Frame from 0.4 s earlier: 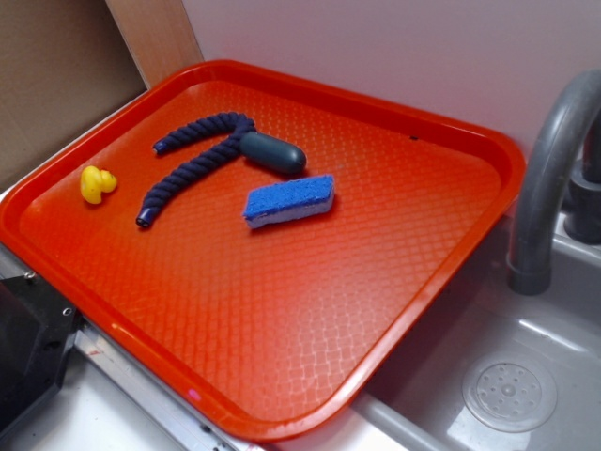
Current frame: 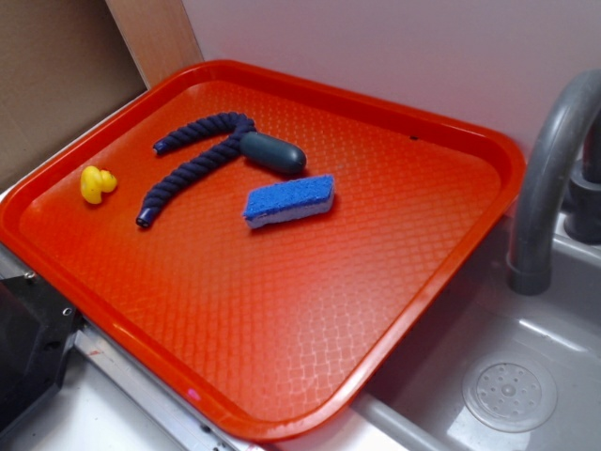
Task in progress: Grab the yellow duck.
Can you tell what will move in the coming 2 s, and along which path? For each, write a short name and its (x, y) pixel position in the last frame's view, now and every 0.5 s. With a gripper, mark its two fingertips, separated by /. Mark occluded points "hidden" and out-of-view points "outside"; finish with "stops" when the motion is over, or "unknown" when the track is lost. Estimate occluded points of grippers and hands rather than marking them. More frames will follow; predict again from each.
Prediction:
robot's right gripper: outside outside/(46, 62) (34, 116)/(92, 124) (68, 158)/(123, 173) (89, 163)/(135, 178)

